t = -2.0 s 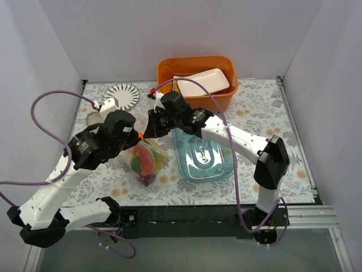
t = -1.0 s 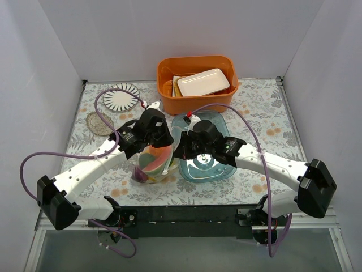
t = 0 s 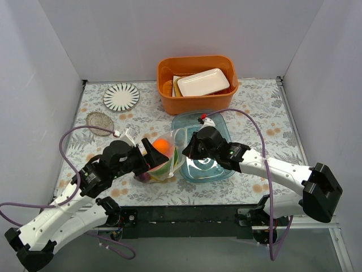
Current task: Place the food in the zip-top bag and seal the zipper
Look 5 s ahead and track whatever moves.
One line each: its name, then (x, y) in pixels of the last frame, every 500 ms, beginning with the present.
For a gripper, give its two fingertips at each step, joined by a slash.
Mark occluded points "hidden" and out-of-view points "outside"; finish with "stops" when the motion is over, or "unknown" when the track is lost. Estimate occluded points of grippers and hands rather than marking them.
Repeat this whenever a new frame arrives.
robot's left gripper: (154, 165)/(168, 158) (155, 179)/(164, 169) (161, 179)/(168, 169) (166, 177)/(173, 169) (169, 172)/(170, 172) (172, 170)/(172, 170) (172, 170)/(173, 169) stops
robot's right gripper: (184, 151)/(184, 151) (186, 151)/(186, 151) (187, 151)/(187, 151) (187, 151)/(187, 151) (188, 151)/(188, 151) (191, 150)/(202, 150) (183, 155)/(183, 155) (178, 149)/(182, 149) (180, 170)/(187, 170) (176, 172)/(182, 172) (175, 172)/(178, 172)

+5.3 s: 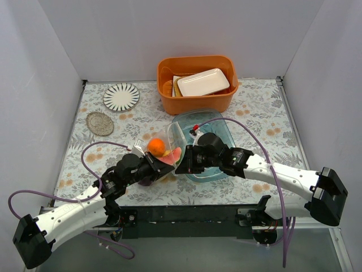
orange fruit: (156, 147) (156, 147) (155, 147) (155, 147) (154, 146) (155, 148) (156, 149) (158, 150) (160, 150) (163, 150) (163, 149)
watermelon slice: (170, 158) (170, 158) (169, 158) (169, 157) (169, 157) (169, 159) (169, 161) (169, 163) (168, 165) (167, 165) (165, 167)
robot's left gripper: (173, 167)/(173, 167) (172, 170)/(174, 168) (175, 172)/(177, 169) (176, 169)/(177, 168) (175, 170)/(175, 170) (178, 173)/(179, 173) (178, 175)/(179, 174) (177, 178)/(177, 177) (174, 181)/(174, 181) (172, 182)/(172, 181) (169, 184)/(169, 183)
robot's right gripper: (176, 171)/(177, 171) (178, 172)/(179, 172) (179, 170)/(179, 170) (179, 170)/(179, 170) (178, 167)/(179, 167) (180, 164)/(181, 164) (182, 160)/(183, 160) (182, 158)/(183, 158) (182, 154)/(183, 154) (184, 148)/(185, 148) (184, 142)/(184, 142)

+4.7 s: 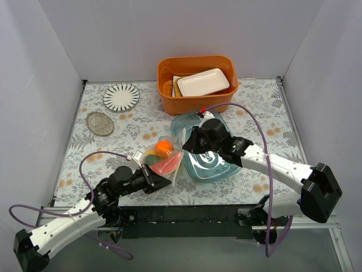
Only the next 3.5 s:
robot's left gripper: (170, 183)/(171, 182) (167, 185)/(167, 184) (165, 187)/(165, 187) (163, 187)/(164, 186) (151, 179)/(160, 168) (136, 152)/(154, 142) (115, 120)/(135, 109) (92, 111)/(110, 99)
robot's right gripper: (184, 146)/(185, 146) (183, 139)/(184, 139) (184, 132)/(184, 132) (182, 129)/(184, 129) (189, 121)/(199, 119) (219, 121)/(235, 119) (238, 128)/(257, 129) (246, 134)/(266, 136)

